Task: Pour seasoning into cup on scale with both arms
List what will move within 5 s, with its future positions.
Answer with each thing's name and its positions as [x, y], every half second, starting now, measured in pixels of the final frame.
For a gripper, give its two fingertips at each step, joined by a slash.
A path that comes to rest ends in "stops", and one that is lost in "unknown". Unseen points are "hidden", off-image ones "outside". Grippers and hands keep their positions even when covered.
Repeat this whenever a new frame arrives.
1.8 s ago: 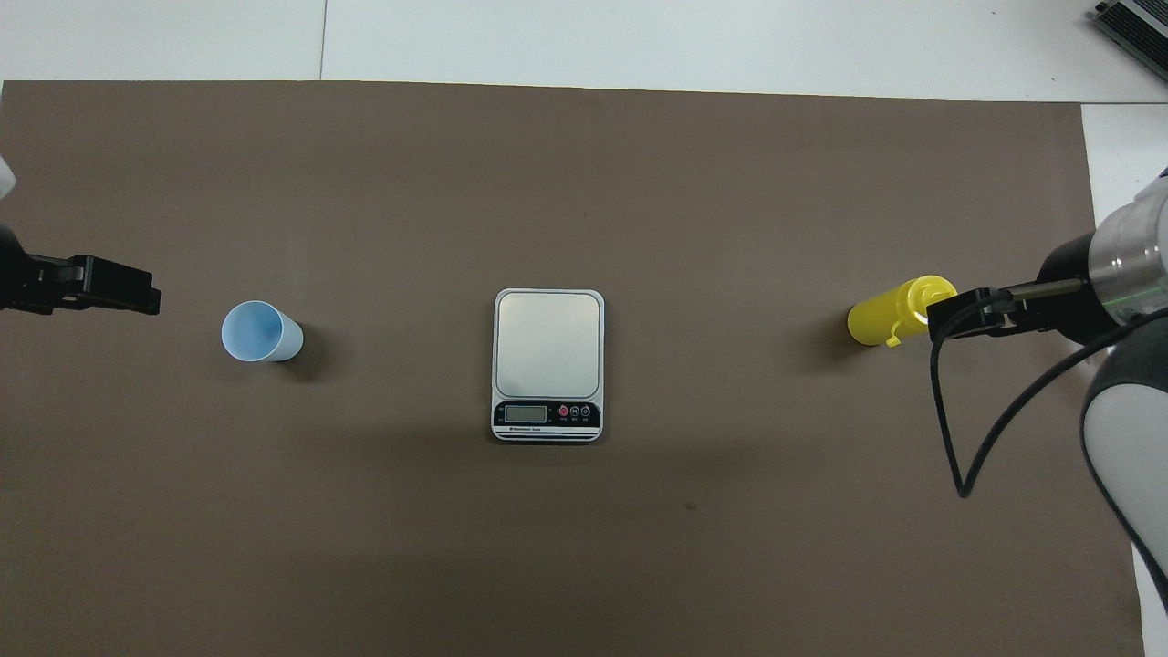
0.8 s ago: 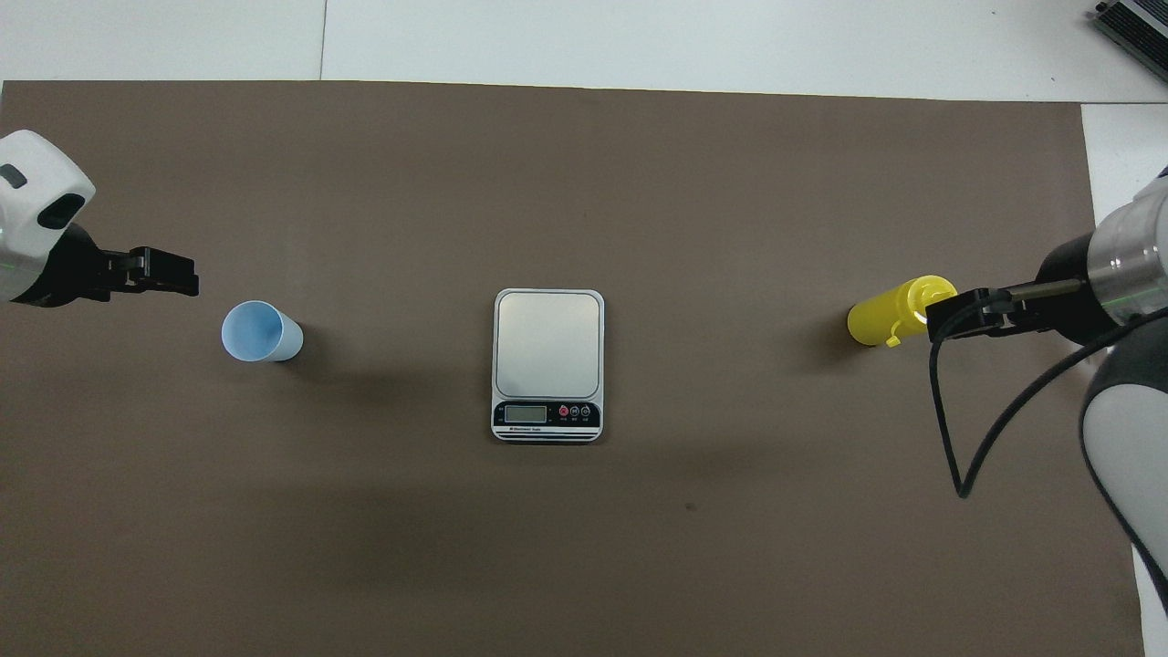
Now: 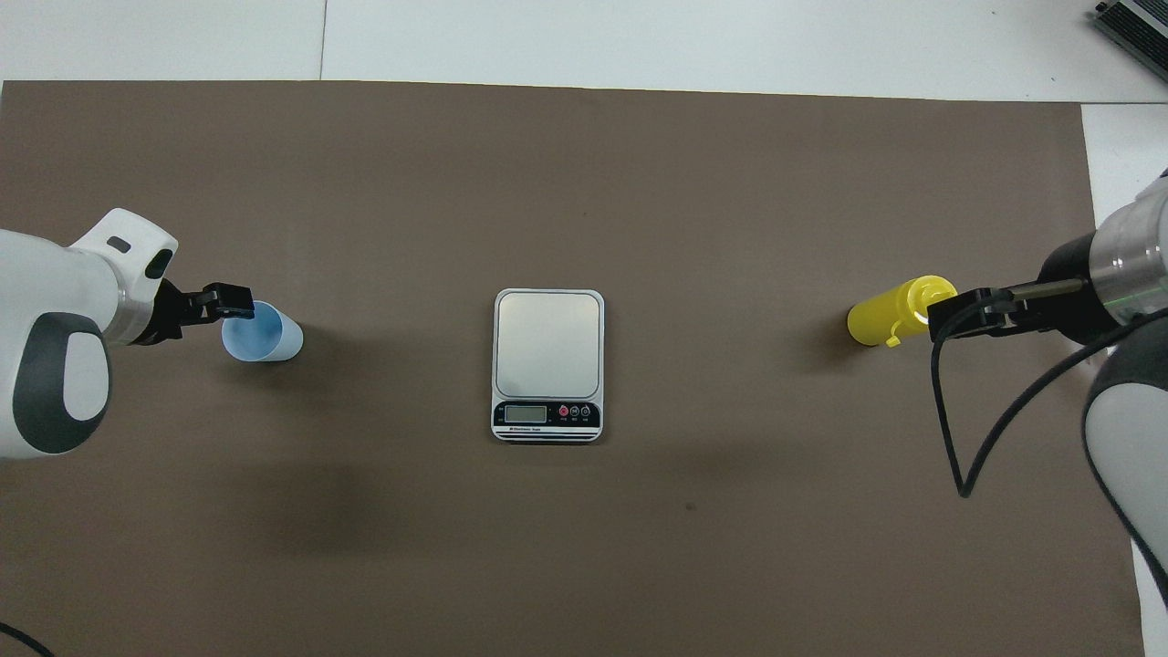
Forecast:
light blue cup: [261, 332] [261, 332] [260, 330] [250, 307] [296, 264] [420, 268] [520, 297] [546, 311] stops
robot's left gripper: [244, 309]/[176, 328] [257, 328]/[193, 350] [246, 336]/[225, 344] [223, 313]/[220, 314] [243, 265]/[240, 266] [398, 276]/[396, 276] [508, 306]/[505, 307] [520, 319]/[518, 319] [520, 317]/[516, 318] [535, 300]/[482, 315] [437, 261]/[359, 276]
robot's right gripper: [1037, 319]/[938, 329] [1041, 319]/[942, 328] [1041, 319]/[942, 328] [1052, 320]/[952, 327] [1052, 320]/[953, 327] [1054, 320]/[954, 327] [1054, 321]/[954, 327] [1059, 323]/[960, 329] [1069, 322]/[969, 326] [1117, 307]/[1017, 301] [1096, 276]/[1007, 244]

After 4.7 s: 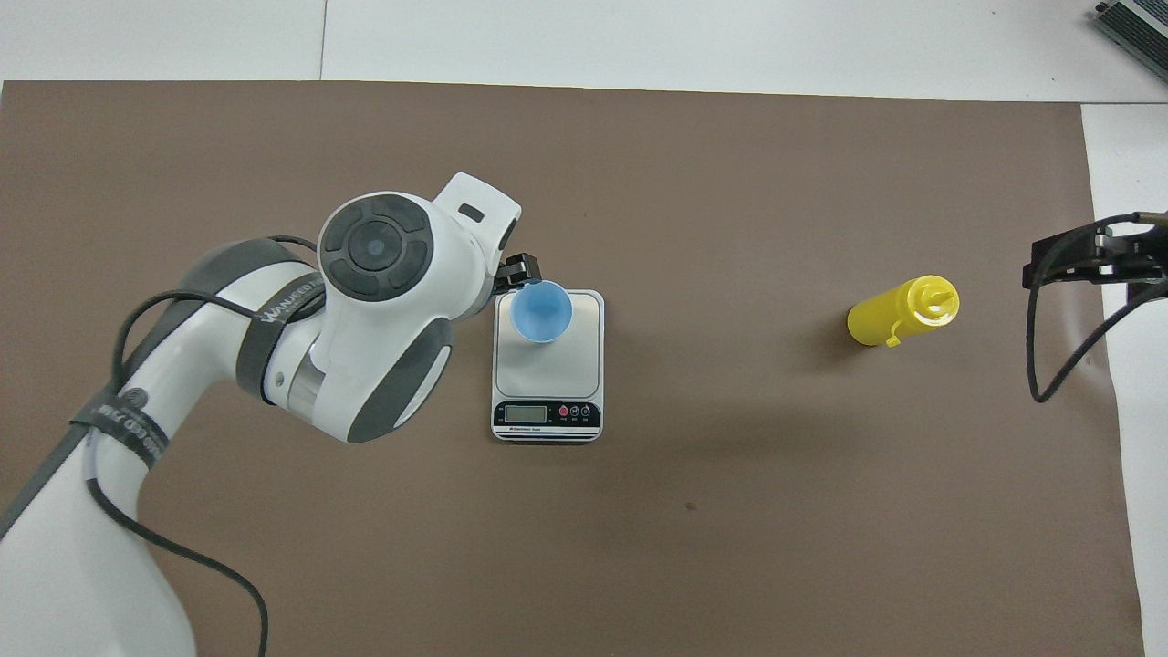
yellow squeeze bottle: [902, 312] [902, 312] [902, 312] [902, 312] [902, 312] [901, 312] [900, 312] [900, 300] [850, 249] [755, 204] [686, 160]
robot's left gripper: [513, 278]/[442, 298] [388, 261]/[305, 272] [254, 281]/[161, 280] [190, 291]/[92, 290] [151, 289]/[48, 286] [163, 296]/[62, 295] [161, 306]/[61, 307] stops
robot's right gripper: [1130, 292]/[1031, 278] [1074, 266]/[992, 229] [1023, 271]/[962, 221] [979, 297]/[929, 246] [954, 322]/[911, 267] [918, 340]/[883, 283] [901, 344]/[873, 284] [891, 327]/[875, 289] [843, 275]/[834, 237] [741, 235]/[738, 195] [688, 176]/[688, 132]

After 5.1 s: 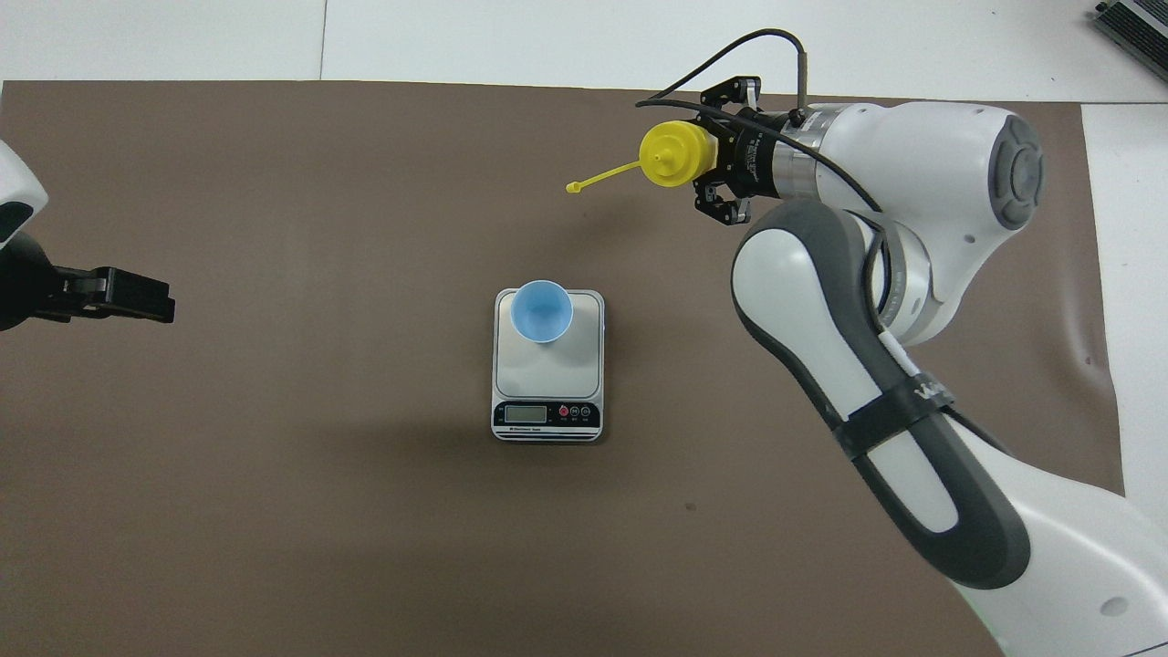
yellow squeeze bottle: [677, 153] [647, 155] [622, 155] [609, 171] [598, 177] [594, 180] [588, 184] [585, 185] [597, 162] [629, 138] [653, 127]
robot's right gripper: [679, 169]/[681, 124] [645, 156]/[648, 114] [621, 162]/[617, 128] [613, 175]/[605, 149] [600, 179]/[585, 156] [597, 183]/[578, 163] [594, 185]/[575, 165] [590, 189]/[570, 171] [599, 164]/[580, 144] [630, 140]/[612, 117] [659, 127]/[639, 103]

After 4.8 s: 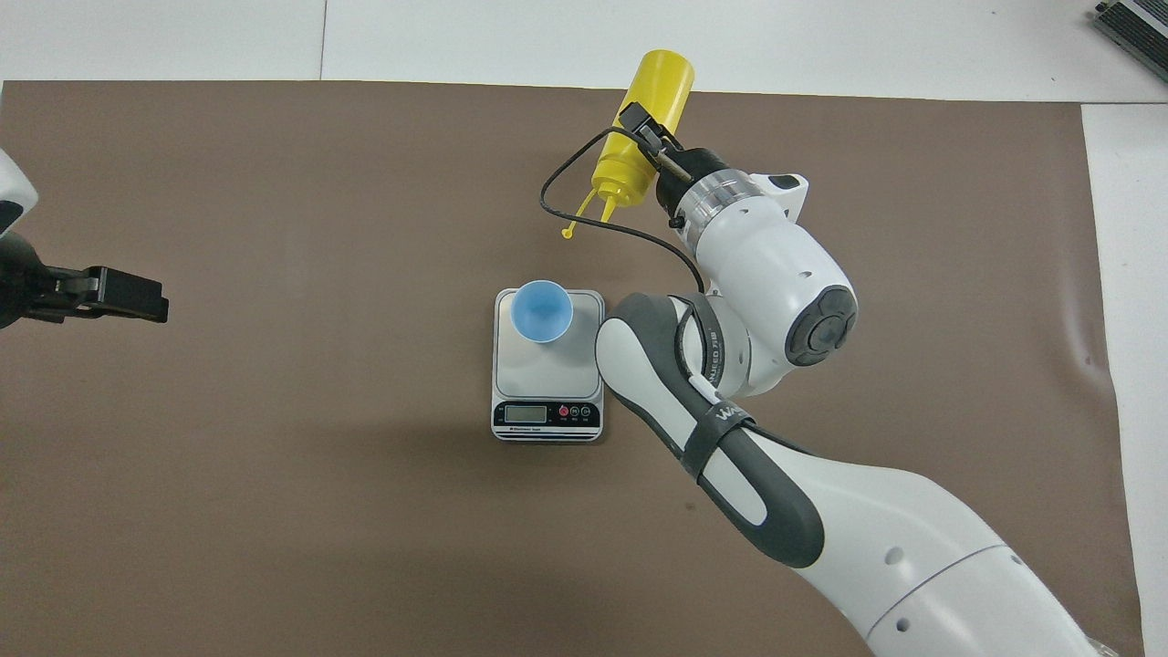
yellow squeeze bottle: [642, 130] [664, 125] [711, 130] [769, 153] [822, 204] [881, 253] [914, 270] [925, 283] [949, 300] [978, 305] [986, 305]
robot's right gripper: [647, 133]/[627, 110] [669, 130]/[649, 105] [715, 137]/[696, 110] [775, 161]/[752, 136] [823, 211]/[800, 183] [884, 267]/[865, 235] [906, 284]/[892, 251] [909, 300]/[898, 268] [945, 321]/[938, 289] [1009, 343]/[989, 276] [1072, 342]/[1039, 273]

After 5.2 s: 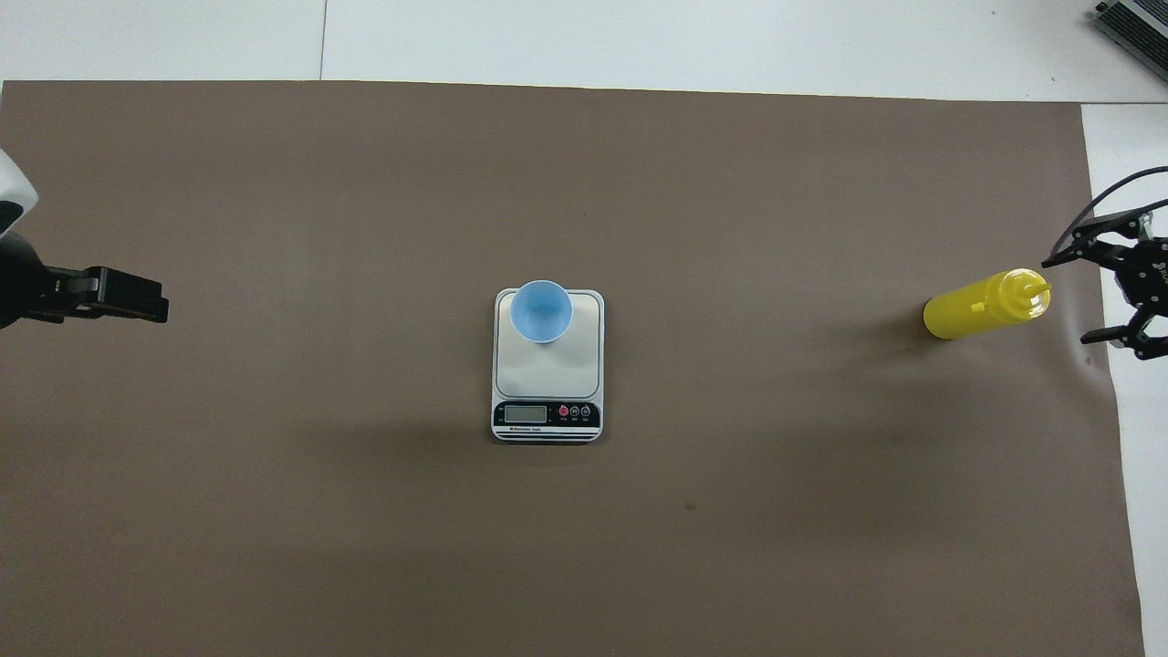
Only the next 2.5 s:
robot's right gripper: [1085, 334]/[1049, 265] [1054, 314]/[983, 267] [1062, 301]/[977, 270] [1075, 289]/[989, 256] [1096, 278]/[1008, 249] [1122, 314]/[1030, 288]

